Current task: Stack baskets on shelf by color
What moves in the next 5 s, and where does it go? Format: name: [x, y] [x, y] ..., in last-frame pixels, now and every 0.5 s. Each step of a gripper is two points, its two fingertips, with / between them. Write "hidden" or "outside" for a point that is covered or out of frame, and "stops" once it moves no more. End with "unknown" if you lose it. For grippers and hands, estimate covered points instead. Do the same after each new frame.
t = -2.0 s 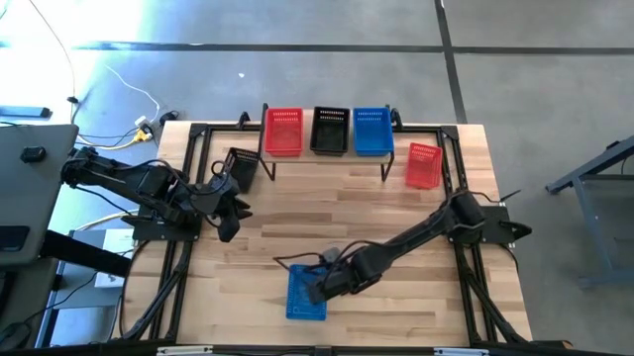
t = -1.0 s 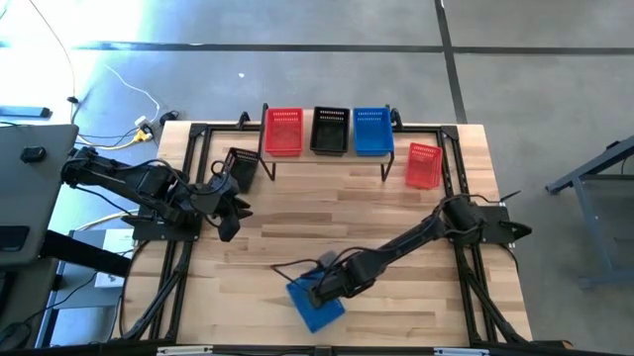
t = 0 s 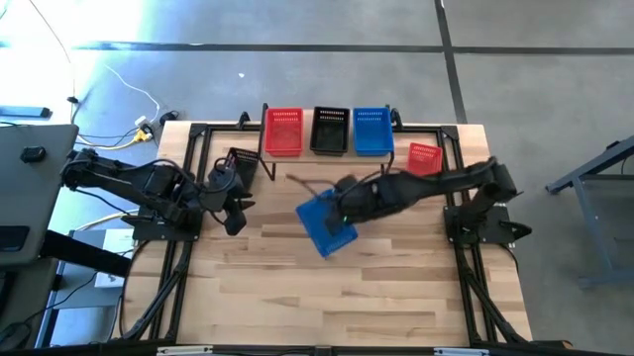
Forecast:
blue plastic basket: [327, 223] [347, 167] [374, 120] [373, 121] [372, 123] [372, 125] [374, 125] [373, 128] stops
robot's left gripper: [253, 196]/[255, 202] [253, 188]/[256, 195] [252, 180]/[256, 186] [252, 176]/[255, 182] [251, 175]/[255, 181] [252, 176]/[255, 182] [252, 176]/[255, 182] [252, 176]/[255, 182] [250, 179]/[253, 185] [243, 191]/[244, 197] [231, 193]/[230, 204]
robot's right gripper: [340, 213]/[340, 213] [362, 161]/[362, 161] [389, 121]/[389, 121] [388, 118]/[388, 118] [386, 122]/[386, 122] [385, 123]/[385, 123] [388, 123]/[388, 123] [385, 125]/[388, 125] [388, 121]/[394, 121] [390, 131]/[396, 130] [384, 151]/[390, 149]

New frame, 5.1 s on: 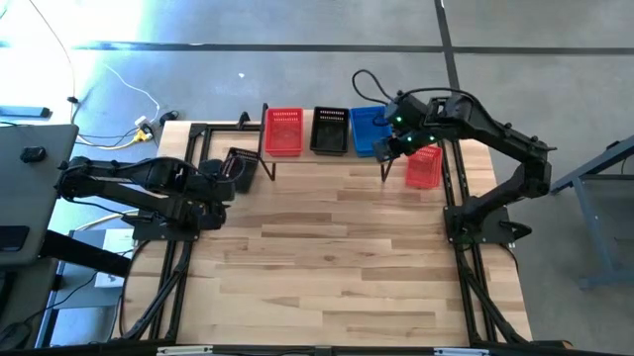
black plastic basket: [239, 170] [239, 170] [239, 170] [239, 170] [236, 173] [233, 178] [236, 184] [256, 189] [274, 196] stops
robot's left gripper: [230, 193]/[230, 205] [237, 190]/[237, 201] [237, 187]/[235, 198] [236, 186]/[233, 196] [234, 190]/[233, 196] [228, 199]/[228, 199] [228, 205]/[228, 205] [245, 216]/[245, 216] [262, 222]/[262, 222] stops
robot's right gripper: [383, 152]/[389, 150] [383, 152]/[389, 150] [383, 154]/[388, 151] [384, 154]/[389, 151] [384, 154]/[389, 151] [383, 155]/[389, 152] [377, 161]/[383, 159] [351, 168]/[356, 166] [335, 185]/[340, 183] [322, 197]/[327, 195] [309, 201]/[314, 200]

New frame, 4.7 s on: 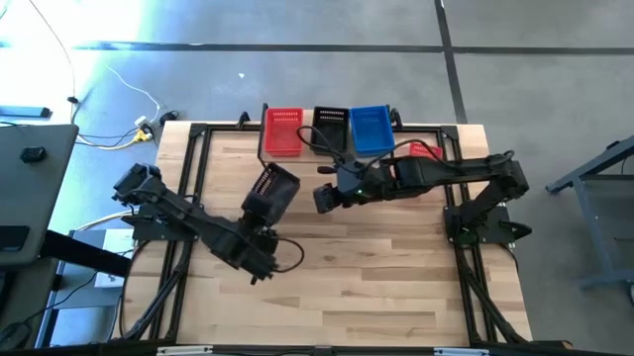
black plastic basket: [271, 194] [276, 195] [276, 196] [276, 196] [275, 195] [284, 199] [298, 195] [312, 187] [328, 138] [337, 100] [336, 109]
robot's left gripper: [261, 218]/[261, 218] [263, 219]/[263, 219] [265, 218]/[265, 218] [265, 218]/[265, 218] [267, 214]/[267, 215] [267, 216]/[263, 222] [265, 214]/[261, 225] [263, 197]/[260, 209] [258, 179]/[257, 191] [257, 168]/[257, 179] [254, 158]/[255, 170]
robot's right gripper: [315, 196]/[320, 195] [306, 206]/[312, 205] [296, 201]/[306, 202] [291, 206]/[300, 207] [295, 200]/[296, 200] [297, 197]/[298, 197] [315, 197]/[315, 197] [329, 182]/[329, 182] [345, 138]/[345, 138] [352, 103]/[352, 103] [352, 89]/[352, 89]

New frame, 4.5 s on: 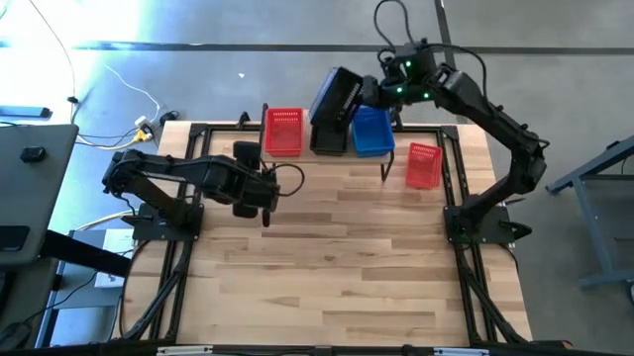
black plastic basket: [337, 100] [336, 109] [336, 118] [336, 125] [337, 126] [336, 127] [332, 129] stops
robot's left gripper: [257, 168]/[257, 179] [254, 158]/[255, 170] [254, 159]/[255, 171] [254, 161]/[256, 173] [254, 161]/[256, 173] [254, 161]/[256, 173] [255, 161]/[256, 172] [255, 161]/[257, 172] [259, 161]/[262, 172] [259, 161]/[262, 172] [261, 156]/[265, 167]
robot's right gripper: [352, 103]/[352, 103] [352, 89]/[352, 89] [351, 114]/[351, 114] [351, 125]/[351, 125] [352, 125]/[352, 125] [351, 124]/[351, 124] [348, 122]/[353, 122] [355, 121]/[360, 119] [387, 124]/[394, 120] [412, 124]/[419, 121] [428, 136]/[435, 135]

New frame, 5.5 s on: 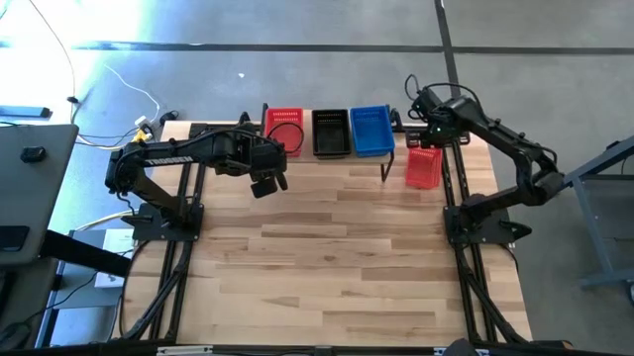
robot's right gripper: [427, 146]/[433, 146] [419, 150]/[426, 150] [423, 165]/[429, 163] [428, 166]/[434, 164] [427, 172]/[432, 167] [417, 182]/[421, 176] [413, 192]/[415, 185] [408, 193]/[410, 186] [407, 192]/[410, 183] [411, 197]/[415, 188] [425, 197]/[429, 189]

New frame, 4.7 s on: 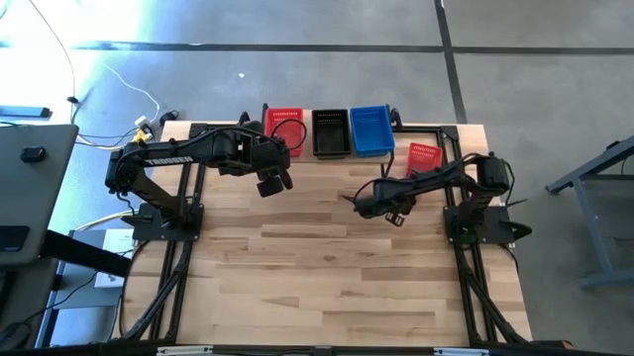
red plastic basket: [424, 165] [424, 165] [424, 165] [424, 166] [431, 178] [420, 195] [392, 213] [363, 231] [358, 233] [364, 227] [367, 225]
robot's left gripper: [271, 151]/[275, 162] [271, 152]/[275, 163] [271, 153]/[276, 164] [271, 153]/[276, 164] [271, 153]/[276, 164] [271, 153]/[276, 164] [273, 160]/[277, 170] [273, 178]/[275, 189] [269, 182]/[271, 193] [271, 181]/[275, 192] [273, 184]/[277, 194]
robot's right gripper: [410, 198]/[414, 190] [433, 197]/[437, 189] [425, 192]/[428, 184] [422, 192]/[425, 183] [427, 196]/[427, 195] [419, 216]/[419, 216] [383, 242]/[383, 242] [353, 262]/[353, 262] [358, 259]/[358, 259] [372, 251]/[372, 251] [379, 247]/[379, 247]

